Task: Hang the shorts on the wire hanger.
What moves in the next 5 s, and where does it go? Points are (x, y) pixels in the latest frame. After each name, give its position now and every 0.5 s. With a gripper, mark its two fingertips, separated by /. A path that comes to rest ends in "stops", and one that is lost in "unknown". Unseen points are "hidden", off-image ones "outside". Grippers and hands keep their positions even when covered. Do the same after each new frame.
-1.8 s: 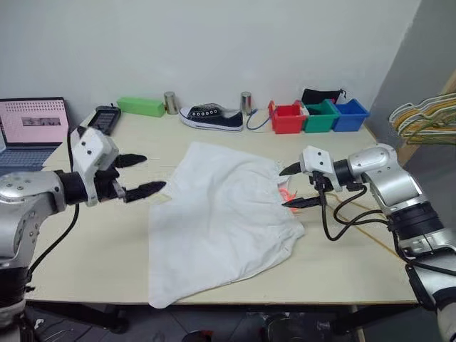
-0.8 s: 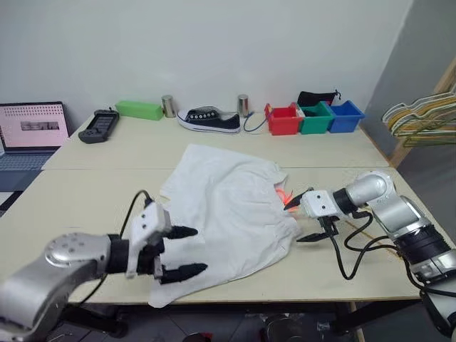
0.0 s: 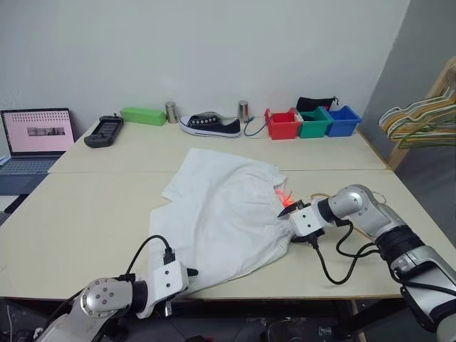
left gripper: (199, 272)/(194, 296) (195, 276)/(196, 291) (191, 270)/(194, 285) (182, 266)/(187, 276) (174, 267)/(176, 273) (171, 255)/(171, 275) (217, 212)/(222, 246) (257, 196)/(265, 232) (267, 203)/(274, 240) (268, 204)/(274, 242) (268, 201)/(273, 237)
right gripper: (277, 217)/(289, 240) (282, 224)/(286, 233) (282, 226)/(285, 232) (284, 229)/(287, 234) (288, 247)/(290, 255) (288, 242)/(297, 267) (334, 209)/(331, 234) (383, 206)/(367, 222) (406, 223)/(387, 236) (411, 235)/(397, 247) (410, 240)/(403, 247)

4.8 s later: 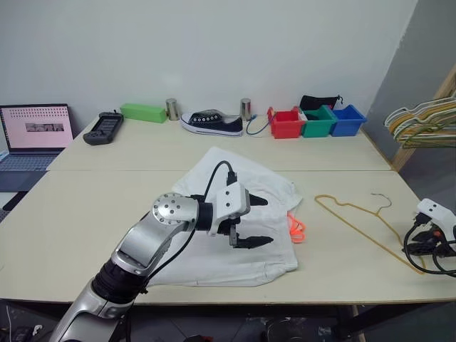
white shorts with orange drawstring: (224, 224) (224, 224) (219, 227) (209, 231) (201, 234) stops
yellow wire hanger: (372, 226) (386, 218) (354, 191) (299, 165) (255, 147) (252, 145) (247, 140) (247, 140) (249, 141) (246, 158) (263, 162)
left gripper: (269, 202)/(274, 239) (266, 199)/(272, 234) (244, 176)/(252, 208) (222, 152)/(231, 179) (211, 136)/(219, 158) (211, 141)/(220, 160) (221, 168)/(227, 186) (221, 172)/(224, 180) (220, 168)/(221, 171) (212, 162)/(213, 165) (228, 157)/(227, 160)
right gripper: (410, 240)/(402, 250) (409, 239)/(405, 243) (382, 203)/(381, 206) (334, 164)/(335, 167) (294, 134)/(296, 138) (293, 136)/(294, 139) (288, 128)/(289, 132) (288, 129)/(288, 133) (286, 133)/(288, 140) (298, 128)/(290, 162) (300, 140)/(294, 170)

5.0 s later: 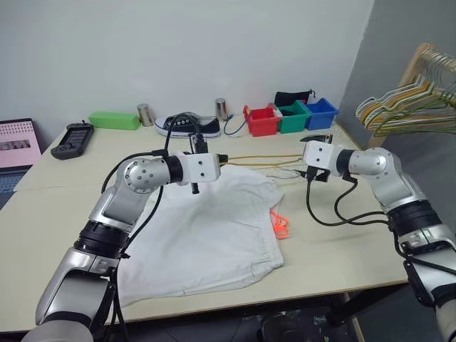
white shorts with orange drawstring: (201, 234) (201, 234) (201, 234) (201, 234) (214, 228) (217, 227) (217, 227) (218, 226) (220, 225) (220, 224) (217, 219)
yellow wire hanger: (263, 162) (262, 165) (261, 164) (276, 158) (329, 222) (340, 248) (328, 254) (324, 246) (328, 237) (316, 226) (303, 206)
left gripper: (228, 157)/(227, 160) (227, 160)/(226, 164) (227, 157)/(226, 167) (227, 142)/(232, 174) (221, 203)/(236, 234) (222, 214)/(239, 245) (222, 211)/(240, 244) (223, 210)/(240, 243) (220, 211)/(238, 242) (219, 208)/(237, 239) (216, 196)/(233, 227)
right gripper: (300, 140)/(294, 170) (295, 150)/(295, 162) (297, 155)/(297, 160) (311, 175)/(309, 179) (352, 274)/(350, 278) (358, 312)/(356, 317) (344, 319)/(343, 323) (332, 307)/(331, 311) (329, 290)/(328, 294) (309, 272)/(309, 276) (296, 242)/(296, 246)

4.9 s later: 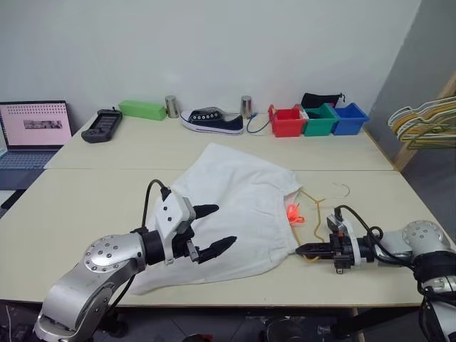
white shorts with orange drawstring: (217, 221) (216, 213) (212, 206) (200, 210) (192, 211) (189, 212) (190, 215) (187, 216) (190, 215) (191, 215) (199, 217)
yellow wire hanger: (306, 212) (287, 179) (267, 151) (243, 149) (231, 149) (226, 152) (226, 160) (223, 159) (223, 158) (224, 157) (219, 167)
left gripper: (219, 207)/(237, 238) (202, 150)/(218, 185) (189, 103)/(201, 143) (198, 119)/(201, 154) (194, 131)/(195, 151) (190, 140)/(190, 147) (190, 150)/(190, 155) (182, 156)/(183, 163) (180, 158)/(181, 166) (180, 158)/(180, 165) (177, 160)/(182, 180)
right gripper: (296, 249)/(296, 253) (297, 213)/(296, 216) (295, 177)/(294, 180) (280, 161)/(279, 165) (268, 159)/(268, 163) (263, 158)/(262, 164) (280, 148)/(271, 170) (262, 183)/(258, 192) (249, 187)/(246, 190) (251, 182)/(250, 185) (265, 187)/(264, 190)

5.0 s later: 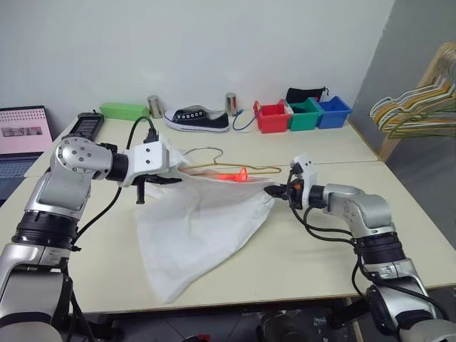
white shorts with orange drawstring: (199, 217) (209, 222) (234, 210) (248, 202) (250, 201) (250, 201) (250, 200) (253, 199) (252, 193) (291, 187) (341, 177)
yellow wire hanger: (219, 167) (218, 178) (230, 175) (238, 173) (241, 176) (246, 179) (246, 175) (254, 173) (264, 163) (325, 166) (390, 157)
left gripper: (177, 160)/(182, 180) (174, 170)/(179, 189) (189, 173)/(193, 187) (199, 174)/(202, 185) (201, 176)/(204, 186) (203, 178)/(204, 187) (203, 176)/(204, 185) (208, 166)/(207, 183) (201, 139)/(206, 173) (255, 135)/(268, 171) (309, 129)/(323, 167)
right gripper: (265, 187)/(264, 190) (275, 184)/(274, 187) (259, 171)/(258, 175) (255, 164)/(253, 174) (271, 163)/(268, 192) (280, 170)/(277, 187) (281, 173)/(280, 180) (288, 175)/(287, 179) (297, 182)/(296, 186) (336, 195)/(334, 199) (382, 188)/(379, 192)

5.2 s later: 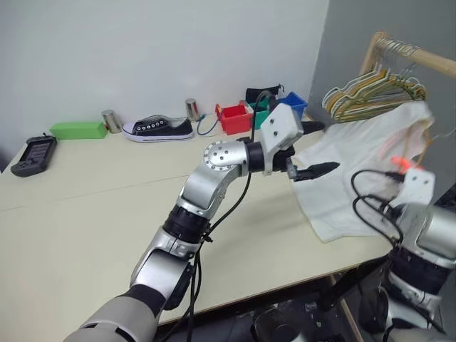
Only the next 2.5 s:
white shorts with orange drawstring: (362, 171) (390, 160) (396, 169) (397, 172) (395, 174) (405, 193)
yellow wire hanger: (413, 150) (445, 125) hidden hidden (453, 140) hidden
left gripper: (326, 125)/(340, 164) (359, 88)/(380, 130) (358, 89)/(380, 131) (352, 91)/(373, 132) (316, 97)/(336, 134) (218, 137)/(249, 149)
right gripper: (400, 180)/(398, 184) (432, 157)/(430, 161) (448, 153)/(446, 157) (452, 150)/(443, 158) (437, 134)/(404, 143) (362, 137)/(319, 143)

